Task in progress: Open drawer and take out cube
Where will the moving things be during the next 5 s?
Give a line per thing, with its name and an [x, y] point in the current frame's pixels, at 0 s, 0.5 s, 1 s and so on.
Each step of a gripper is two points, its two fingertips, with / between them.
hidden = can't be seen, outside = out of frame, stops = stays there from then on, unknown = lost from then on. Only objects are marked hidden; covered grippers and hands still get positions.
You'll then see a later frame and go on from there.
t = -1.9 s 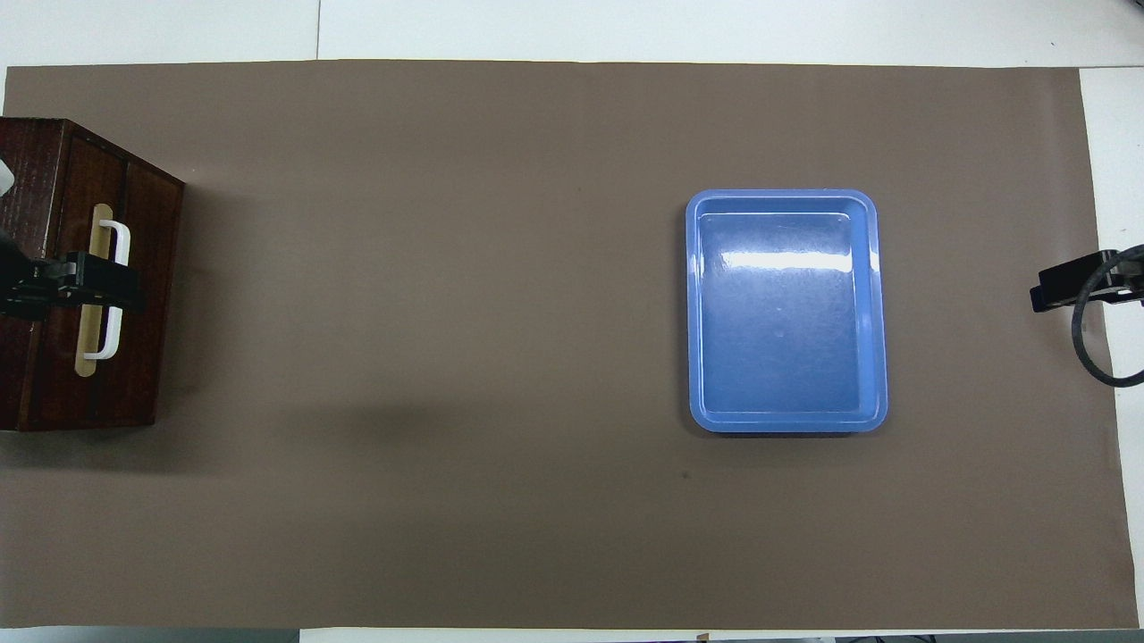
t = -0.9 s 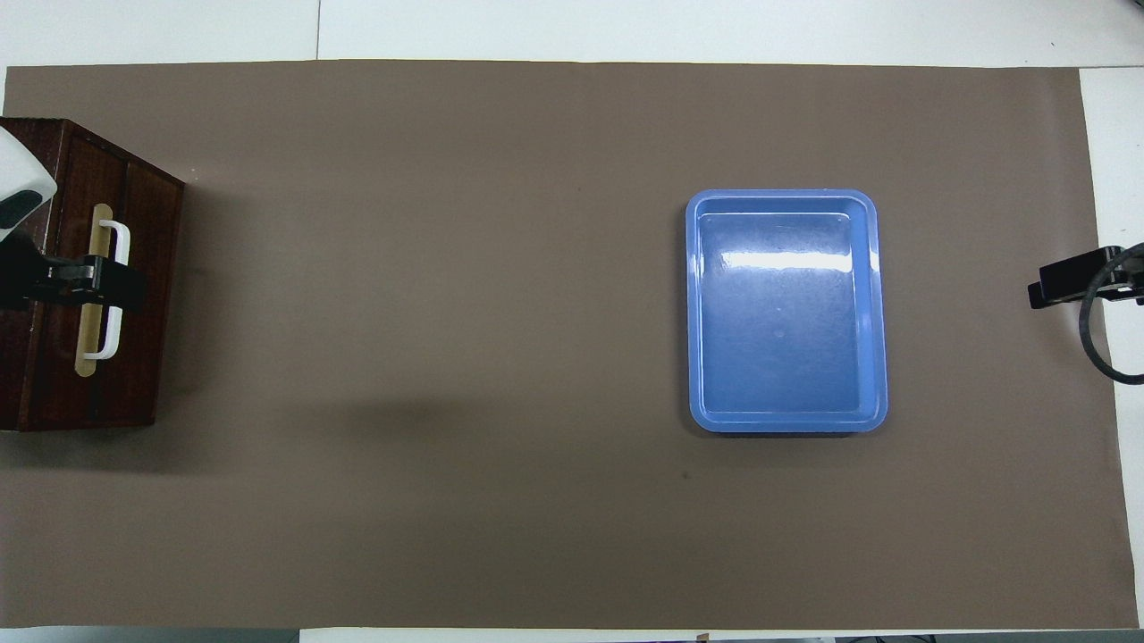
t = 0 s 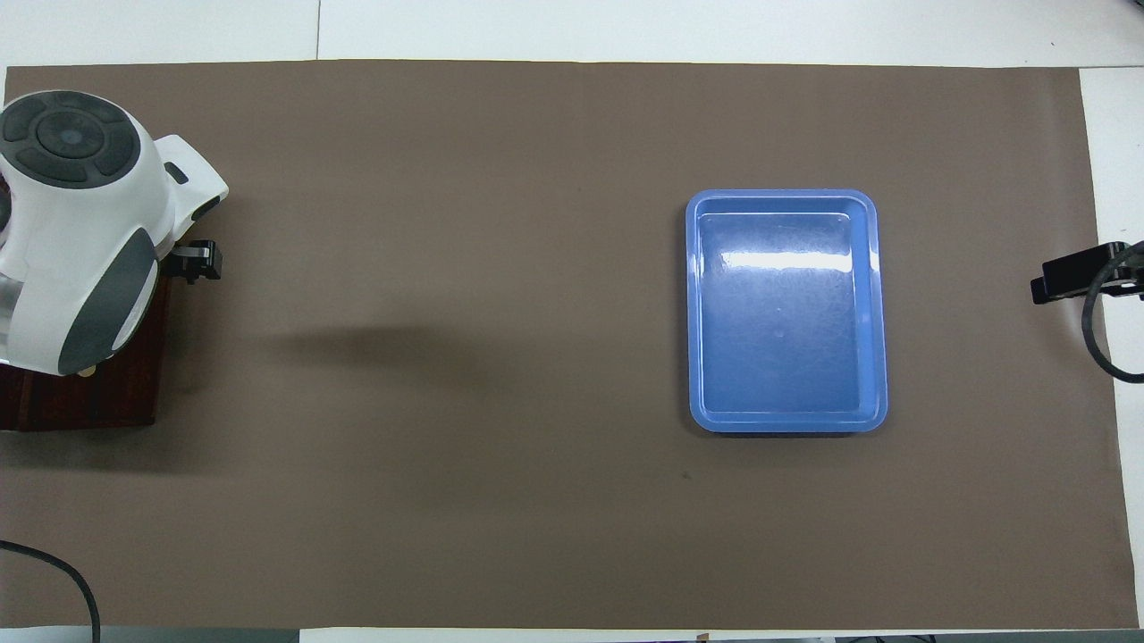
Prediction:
wooden drawer with white handle: [64, 286] [64, 286] [64, 286] [64, 286] [64, 286] [64, 286] [64, 286] [91, 286] [108, 286] [120, 286] [128, 286]
robot's left gripper: [191, 271]/[98, 264] [196, 270]/[106, 261] [180, 275]/[92, 259] [176, 277]/[91, 260] [184, 279]/[102, 262] [193, 288]/[114, 271] [203, 289]/[124, 271] [250, 295]/[174, 274] [268, 299]/[193, 276] [281, 302]/[207, 279] [293, 304]/[219, 282]
robot's right gripper: [1142, 287]/[1042, 290] outside/[1045, 279] outside/[1046, 281] [1142, 276]/[1041, 281] [1141, 274]/[1040, 279] [1140, 272]/[1039, 277] [1131, 273]/[1030, 279] [1129, 273]/[1028, 280] [1103, 272]/[1002, 281] stops

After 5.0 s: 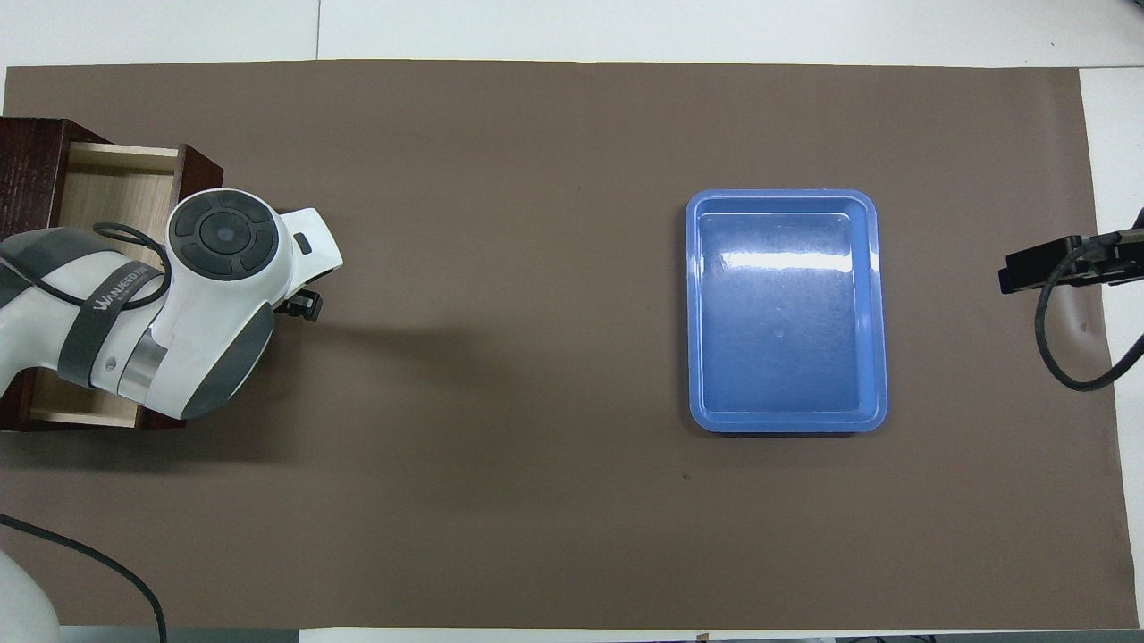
robot's left gripper: [293, 304]/[220, 282] [276, 293]/[196, 270] [252, 275]/[158, 270] [135, 249]/[57, 305] [75, 245]/[45, 323] [84, 250]/[77, 328] [106, 265]/[102, 339] [117, 270]/[114, 343] [122, 274]/[118, 346] [126, 287]/[124, 336] [123, 291]/[122, 333]
robot's right gripper: [1110, 272]/[1009, 280] [1105, 277]/[1006, 285] [1103, 284]/[1004, 292] [1112, 287]/[1013, 294] [1113, 295]/[1014, 301] [1071, 330]/[976, 321] [959, 365]/[877, 330] [817, 374]/[759, 314] [703, 385]/[664, 317] [663, 391]/[632, 319] [658, 389]/[628, 317]

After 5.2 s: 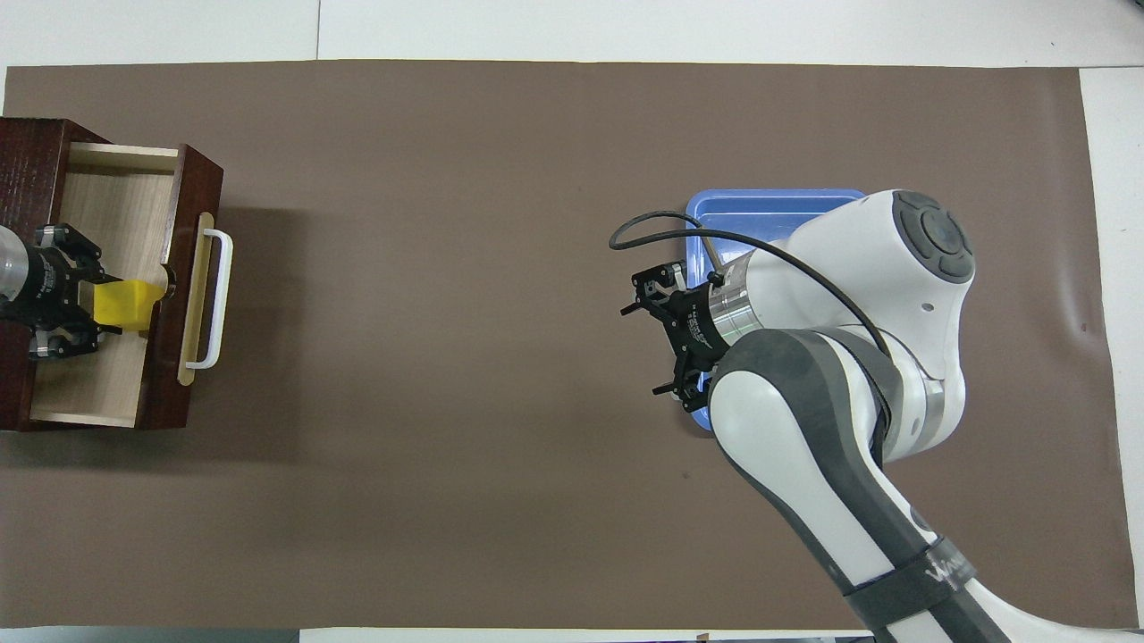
yellow cube: [125, 305] [110, 266] [244, 238] [367, 247] [406, 252] [421, 265] [431, 270] [434, 273] stops
robot's left gripper: [117, 286]/[116, 328] [92, 242]/[89, 290] [229, 215]/[230, 264] [360, 225]/[365, 272] [385, 231]/[389, 276] [402, 244]/[406, 287] [410, 249]/[414, 293] [414, 254]/[418, 297] stops
robot's right gripper: [658, 385]/[628, 314] [657, 382]/[628, 310] [636, 361]/[620, 285] [584, 377]/[575, 300] [542, 380]/[536, 306] [491, 342]/[483, 267] [478, 340]/[467, 267] [468, 321]/[459, 246] [457, 322]/[449, 246] [451, 325]/[443, 249] [445, 304]/[443, 260]

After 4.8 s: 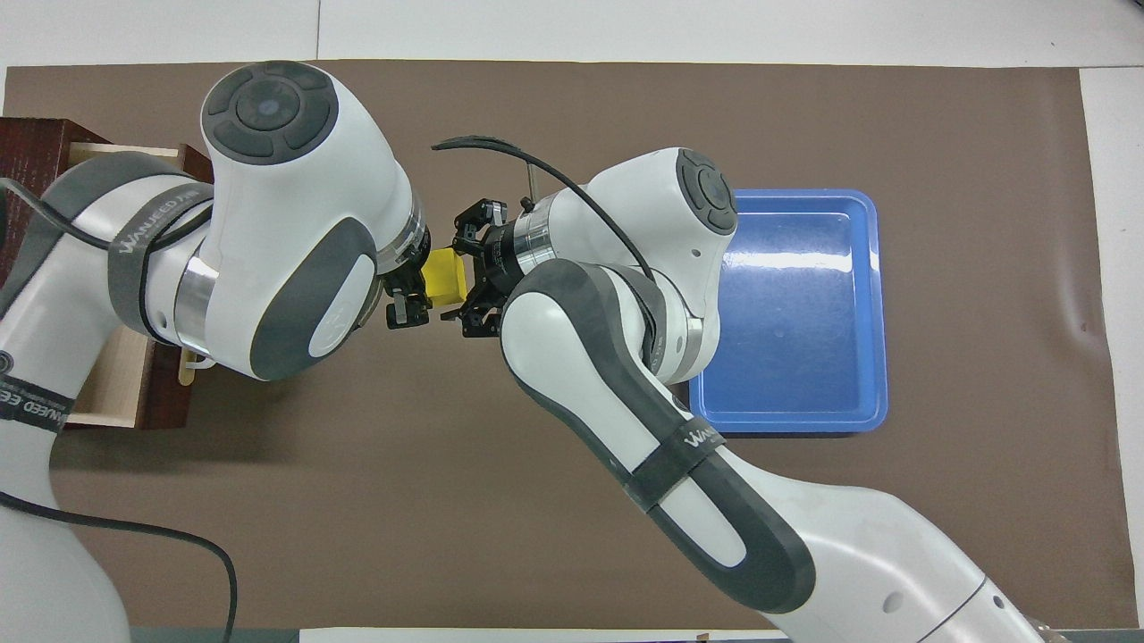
wooden drawer with white handle: [129, 286] [129, 286] [129, 286] [129, 286] [129, 286] [129, 286] [110, 286] [87, 286] [66, 286] stops
yellow cube: [440, 277] [440, 277] [440, 277] [441, 273] [445, 269] [598, 216] [722, 271] [774, 319] [790, 334] stops
robot's left gripper: [420, 256]/[424, 300] [420, 257]/[424, 301] [420, 256]/[424, 300] [418, 247]/[423, 303] [365, 227]/[370, 301] [259, 223]/[252, 294] [184, 225]/[170, 296] [105, 222]/[90, 294] [97, 221]/[82, 293] [93, 203]/[76, 278] [114, 182]/[82, 264]
robot's right gripper: [449, 318]/[443, 254] [445, 304]/[442, 260] [445, 303]/[443, 259] [445, 302]/[444, 257] [470, 281]/[471, 237] [608, 224]/[611, 181] [735, 296]/[732, 255] [787, 358]/[781, 320] [788, 357]/[782, 320] stops

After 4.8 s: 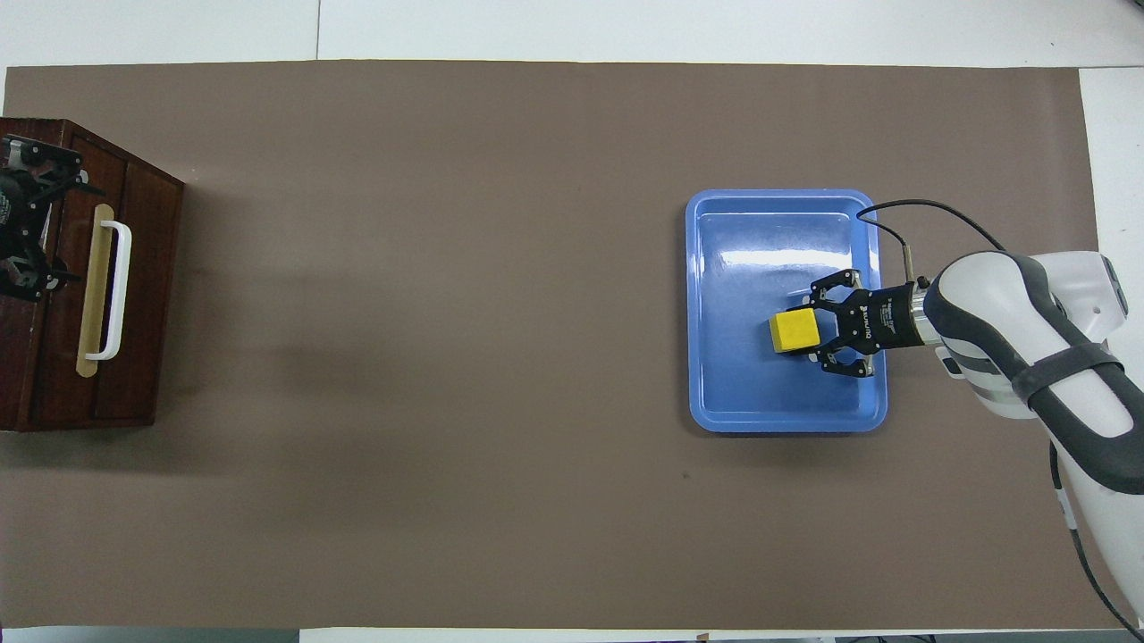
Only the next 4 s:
robot's left gripper: [101, 182]/[75, 264] [115, 202]/[56, 276] [93, 233]/[7, 285] [126, 262]/[29, 284] [159, 283]/[61, 300] [173, 306]/[76, 317] [180, 314]/[83, 320] [193, 318]/[97, 323] [193, 318]/[97, 323]
robot's right gripper: [791, 349]/[786, 313] [796, 357]/[789, 303] [800, 348]/[794, 285] [871, 353]/[846, 276] [993, 336]/[918, 286] [1058, 303]/[963, 304] [1062, 304]/[969, 314] [1102, 300]/[1007, 309] [1102, 293]/[1003, 310]

